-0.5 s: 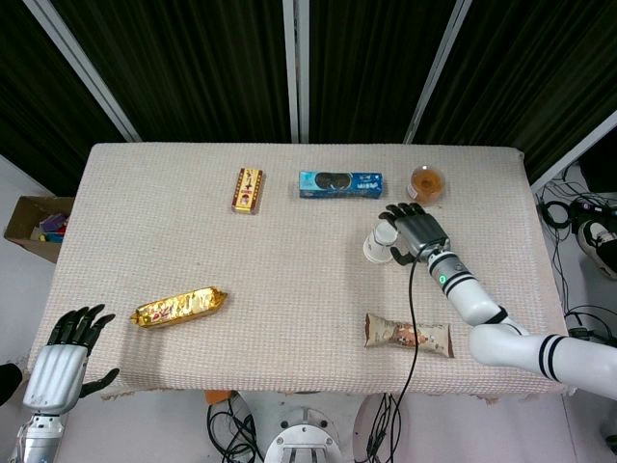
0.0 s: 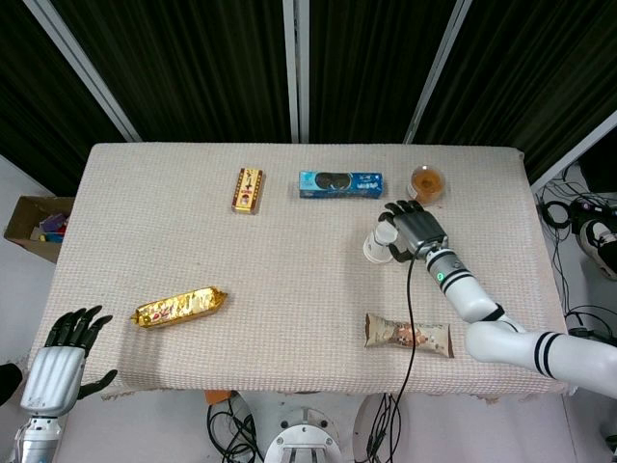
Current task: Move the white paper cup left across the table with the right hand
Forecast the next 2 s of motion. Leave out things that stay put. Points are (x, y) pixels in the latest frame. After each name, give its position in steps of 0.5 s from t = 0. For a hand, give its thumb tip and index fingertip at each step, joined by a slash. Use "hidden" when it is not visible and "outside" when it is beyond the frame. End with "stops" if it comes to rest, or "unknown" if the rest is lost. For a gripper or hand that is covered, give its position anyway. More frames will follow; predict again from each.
white paper cup: (381, 242) (384, 236) (362, 231) (347, 240) (349, 245)
right hand: (390, 245)/(379, 219) (395, 241)/(383, 214) (376, 239)/(362, 208) (356, 244)/(343, 218) (358, 249)/(345, 224)

